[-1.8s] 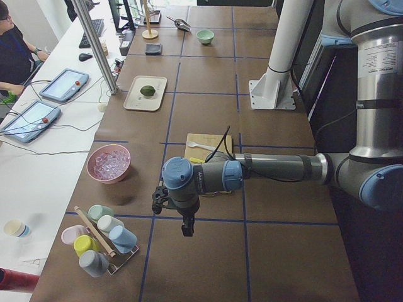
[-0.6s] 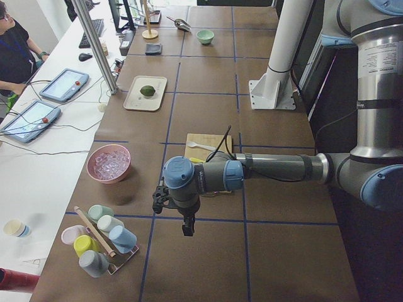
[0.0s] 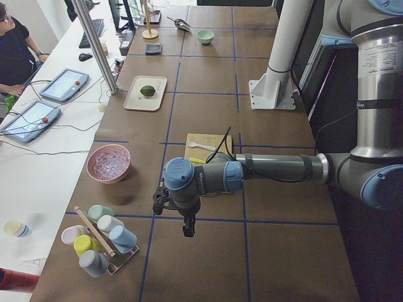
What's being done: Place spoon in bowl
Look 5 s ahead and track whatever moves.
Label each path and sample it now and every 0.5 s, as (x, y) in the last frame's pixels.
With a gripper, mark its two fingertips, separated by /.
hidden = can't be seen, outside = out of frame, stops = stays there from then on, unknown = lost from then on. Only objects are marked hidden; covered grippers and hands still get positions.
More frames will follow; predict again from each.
green bowl: (205, 36) (205, 36) (205, 36) (205, 36) (206, 36) (206, 36) (204, 29) (203, 38) (204, 62) (205, 80) (205, 83)
robot's right gripper: (204, 4)/(204, 0) (204, 6)/(203, 1) (203, 17)/(204, 13) (205, 31)/(206, 27) (207, 35)/(208, 30) (208, 35)/(208, 34) (207, 26)/(207, 26) (202, 35)/(203, 35) (205, 63)/(205, 63) (208, 80)/(208, 80) (208, 83)/(208, 83)

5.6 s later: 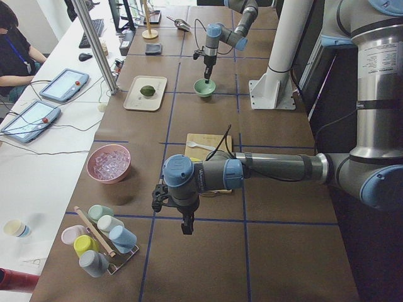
robot's left gripper: (191, 230)/(194, 207) (187, 226)/(191, 202) (180, 185)/(186, 166) (193, 149)/(196, 133) (199, 150)/(201, 136) (199, 148)/(201, 135) (200, 152)/(201, 139) (202, 153)/(203, 140) (203, 153)/(204, 141) (203, 151)/(204, 142) (203, 150)/(204, 145)
robot's right gripper: (208, 84)/(208, 83) (203, 79)/(206, 75) (194, 58)/(197, 51) (187, 35)/(186, 27) (191, 19)/(189, 13) (197, 12)/(194, 6) stops

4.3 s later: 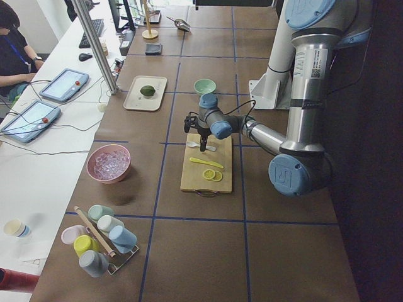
white spoon: (200, 146) (200, 146) (201, 146) (201, 146) (202, 125) (206, 102) (214, 81) (212, 84) (210, 86) stops
robot's left gripper: (203, 152)/(204, 141) (203, 150)/(204, 144) (203, 151)/(204, 145) (204, 149)/(204, 147) (208, 137)/(208, 135) (209, 101)/(209, 99) (217, 84)/(217, 82) (215, 82)/(214, 80) (214, 84)/(213, 79) (213, 86)/(211, 75) (201, 103)/(203, 92)

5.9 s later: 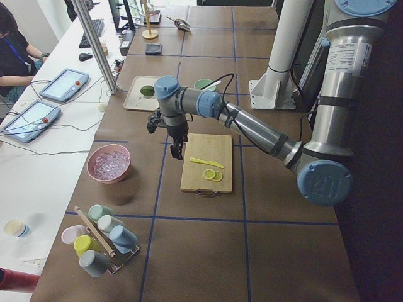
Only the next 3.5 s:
robot's left gripper: (181, 158)/(186, 142) (174, 205)/(181, 184) (172, 231)/(179, 208) (171, 229)/(177, 205) stops

